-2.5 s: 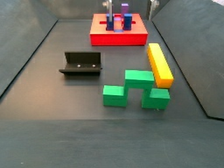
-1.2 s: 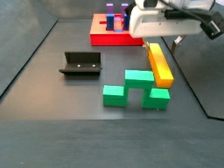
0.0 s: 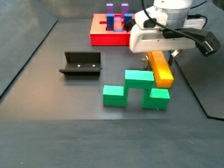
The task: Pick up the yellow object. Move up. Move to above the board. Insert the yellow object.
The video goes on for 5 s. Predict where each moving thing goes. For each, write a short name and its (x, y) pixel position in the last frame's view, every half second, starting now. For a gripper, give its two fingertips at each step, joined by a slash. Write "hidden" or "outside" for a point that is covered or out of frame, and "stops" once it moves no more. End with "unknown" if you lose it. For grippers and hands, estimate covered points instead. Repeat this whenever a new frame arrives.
yellow rectangular bar: (160, 65) (160, 65) (160, 65) (160, 65) (161, 64) (162, 64) (162, 64) (164, 56) (176, 23) hidden hidden
gripper: (145, 66)/(168, 64) (146, 64)/(169, 63) (146, 64)/(168, 63) (146, 65)/(169, 63) (153, 63)/(163, 63) (153, 62)/(163, 62) (153, 62)/(163, 62) (154, 57)/(165, 56) (162, 26)/(175, 26) outside outside

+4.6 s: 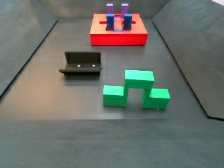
yellow rectangular bar: hidden hidden hidden hidden hidden hidden (112, 0) (114, 2) (115, 5) (119, 5) (119, 8)
gripper: outside outside outside outside outside outside outside outside (110, 2)/(119, 2) (113, 3)/(121, 2) (114, 10)/(122, 9)

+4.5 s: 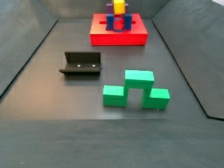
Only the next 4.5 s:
yellow rectangular bar: (119, 5) (119, 8) (119, 11) (119, 14) (118, 16) (118, 19) stops
gripper: (113, 3)/(121, 2) (114, 10)/(122, 9) (114, 12)/(122, 11) (112, 15)/(120, 14) (112, 19)/(120, 18) (113, 20)/(121, 20) (113, 21)/(121, 21) stops

